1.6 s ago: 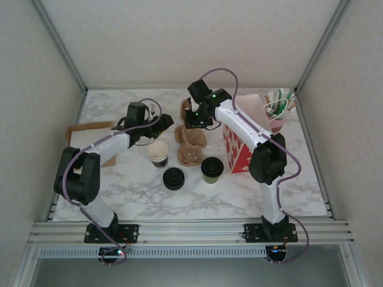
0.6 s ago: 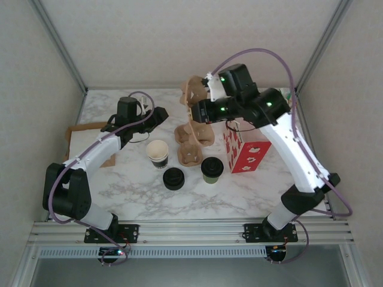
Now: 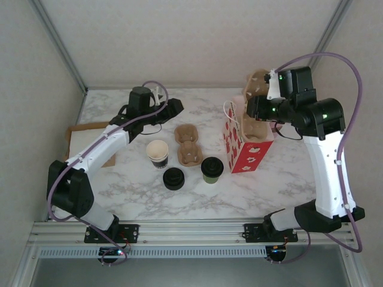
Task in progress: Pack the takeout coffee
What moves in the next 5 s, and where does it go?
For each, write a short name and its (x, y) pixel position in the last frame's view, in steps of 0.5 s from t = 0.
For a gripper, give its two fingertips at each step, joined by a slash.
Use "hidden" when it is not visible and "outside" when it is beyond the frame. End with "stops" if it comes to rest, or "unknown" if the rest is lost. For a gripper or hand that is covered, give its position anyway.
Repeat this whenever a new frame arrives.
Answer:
brown pulp cup carrier: (257, 106) (256, 108) (255, 110) (254, 114) (253, 118) (251, 124) (248, 127) (247, 129) (246, 132) hidden hidden
robot's left gripper: (175, 112)/(183, 106) (196, 109)/(205, 105) (199, 110)/(207, 106) (202, 112)/(211, 108) (202, 113)/(211, 109) (202, 113)/(211, 109) (202, 113)/(211, 109) (206, 110)/(217, 106) (219, 118)/(225, 116) stops
robot's right gripper: (250, 107)/(257, 108) (255, 110)/(262, 110) (253, 110)/(259, 110) (249, 116)/(254, 116) (248, 121)/(254, 120) (247, 127)/(253, 126) (243, 131)/(249, 130) (242, 132)/(248, 132) (241, 137)/(247, 137) (239, 142)/(245, 141) (238, 146)/(245, 145)

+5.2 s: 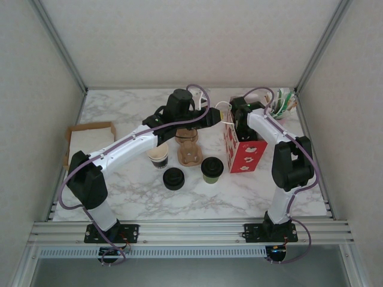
red patterned paper bag: (244, 134) (244, 134) (241, 133) (237, 131) (238, 131) stops
robot's left gripper: (221, 117)/(223, 116) (220, 116)/(222, 116) (212, 112)/(213, 111) (202, 112)/(205, 110) (201, 112)/(205, 110) (200, 112)/(207, 110) (199, 112)/(208, 108) (196, 109)/(207, 104) (190, 105)/(206, 99) (185, 101)/(200, 95) (177, 105)/(193, 100)
robot's right gripper: (236, 146)/(246, 145) (235, 145)/(249, 144) (231, 133)/(245, 133) (226, 128)/(240, 128) (226, 125)/(243, 125) (230, 119)/(248, 119) (235, 111)/(256, 112) (237, 110)/(258, 112) (243, 112)/(266, 114) (251, 121)/(276, 123) (260, 137)/(285, 139)

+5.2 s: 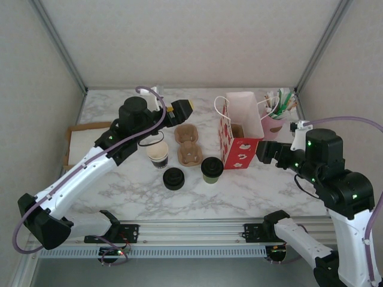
robot's left gripper: (175, 108)/(191, 103) (168, 113)/(184, 108) (160, 121)/(177, 116) (143, 134)/(159, 128) (141, 149)/(156, 140) (134, 152)/(149, 141) (137, 150)/(152, 140) stops
robot's right gripper: (261, 144)/(286, 146) (257, 153)/(280, 156) (245, 159)/(263, 159) (223, 149)/(238, 147) (191, 162)/(211, 151) (197, 163)/(221, 154) (204, 164)/(225, 161) (204, 166)/(224, 163) (204, 167)/(223, 165) (204, 168)/(221, 166) (203, 177)/(219, 172)

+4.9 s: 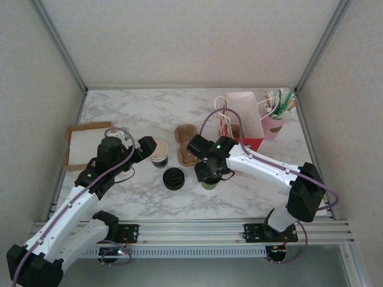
green coffee cup with black lid: (210, 176) (211, 179) (211, 179) (211, 179) (210, 179) (210, 179) (210, 178) (208, 173) (206, 159) (215, 129) (238, 115)
robot's left gripper: (138, 150)/(153, 140) (138, 150)/(153, 140) (139, 150)/(153, 140) (139, 150)/(153, 140) (139, 150)/(153, 140) (139, 150)/(153, 140) (138, 147)/(152, 138) (135, 141)/(149, 132) (136, 131)/(151, 122) (143, 120)/(157, 112) (171, 114)/(184, 109)
robot's right gripper: (203, 176)/(219, 171) (204, 180)/(221, 173) (203, 179)/(221, 173) (203, 178)/(220, 172) (202, 178)/(219, 172) (203, 177)/(219, 172) (203, 177)/(217, 173) (207, 174)/(222, 170) (211, 159)/(225, 154) (220, 131)/(236, 126) (237, 117)/(256, 114)

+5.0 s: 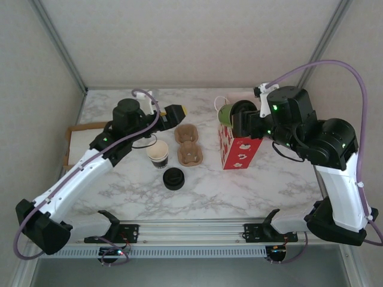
red patterned paper bag: (241, 131) (241, 131) (240, 131) (235, 134) (230, 136) (229, 137) stops
green coffee cup with black lid: (238, 115) (252, 114) (255, 117) (252, 120) (246, 124) (238, 128) (236, 131) (233, 134) (232, 137) stops
robot's left gripper: (171, 114)/(185, 109) (203, 104)/(215, 102) (215, 109)/(218, 108) (219, 114)/(219, 114) (216, 120)/(216, 120) (212, 123)/(212, 123) (209, 125)/(209, 125) (203, 125)/(203, 125) stops
robot's right gripper: (238, 117)/(256, 114) (257, 112)/(277, 112) (253, 115)/(271, 115) (250, 117)/(268, 117) (244, 120)/(261, 120) (233, 125)/(249, 123) (230, 125)/(246, 122) (228, 130)/(244, 127) (227, 137)/(242, 133) stops

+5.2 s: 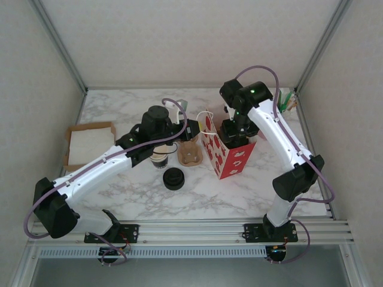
green coffee cup with black lid: (233, 139) (231, 142) (230, 145) stops
robot's right gripper: (229, 140)/(245, 137) (225, 143)/(240, 139) (225, 146)/(240, 142) (224, 146)/(239, 143) (223, 147)/(238, 143) stops

